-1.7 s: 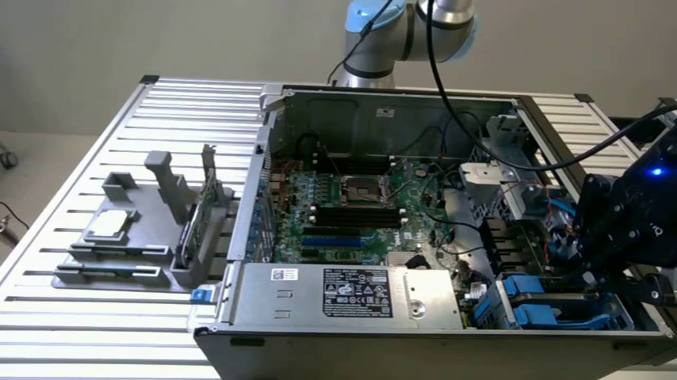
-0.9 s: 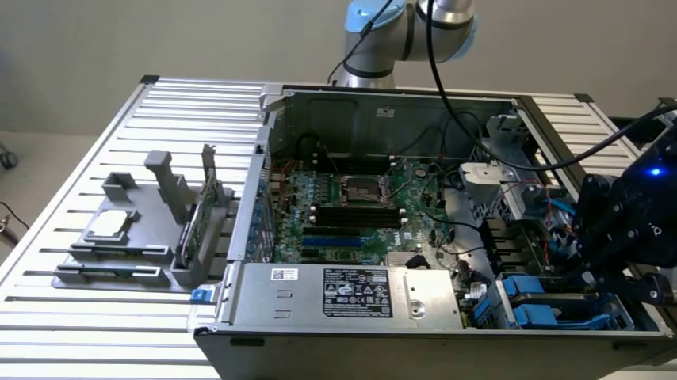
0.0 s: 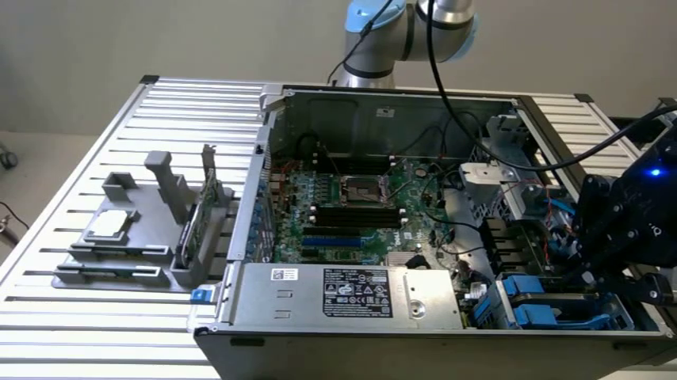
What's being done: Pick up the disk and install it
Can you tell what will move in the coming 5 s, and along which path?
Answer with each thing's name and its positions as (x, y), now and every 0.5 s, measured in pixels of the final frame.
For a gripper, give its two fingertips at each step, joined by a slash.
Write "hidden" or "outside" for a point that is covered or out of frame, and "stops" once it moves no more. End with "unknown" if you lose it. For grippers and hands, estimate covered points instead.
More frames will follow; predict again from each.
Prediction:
gripper: (569, 285)/(567, 279) (569, 285)/(566, 279) (568, 286)/(566, 280) (568, 286)/(565, 280) (569, 286)/(567, 280) (569, 287)/(566, 281) (568, 287)/(566, 281) (568, 287)/(566, 281) (570, 290)/(565, 276) (577, 284)/(571, 271) (586, 277)/(580, 263)

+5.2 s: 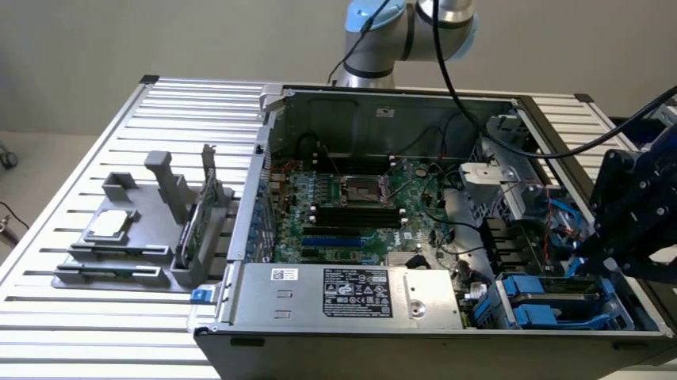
gripper: (588, 275)/(582, 261) (590, 270)/(584, 256) (585, 266)/(578, 253) (572, 264)/(566, 250) (566, 264)/(561, 250) stops

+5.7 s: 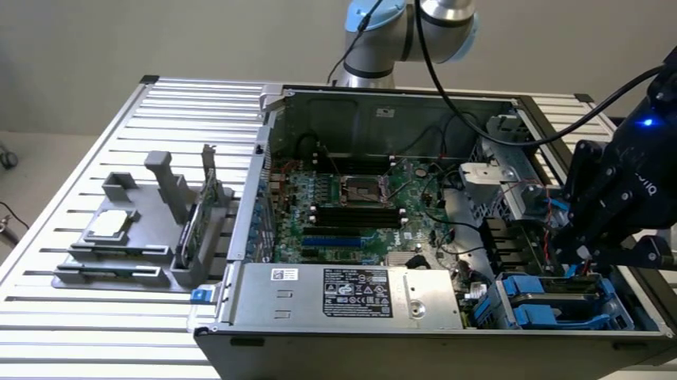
gripper: (565, 266)/(559, 253) (564, 266)/(559, 253) (564, 266)/(558, 253) (564, 265)/(558, 253) (562, 262)/(559, 257) (560, 265)/(558, 259) (559, 269)/(556, 263) (559, 272)/(557, 267) (560, 278)/(557, 273) stops

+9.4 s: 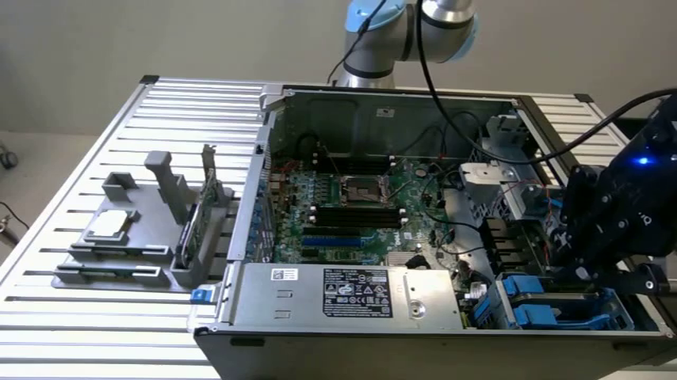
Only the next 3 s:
gripper: (563, 282)/(557, 269) (553, 280)/(548, 267) (543, 280)/(538, 267) (533, 280)/(528, 266) (530, 278)/(526, 268) stops

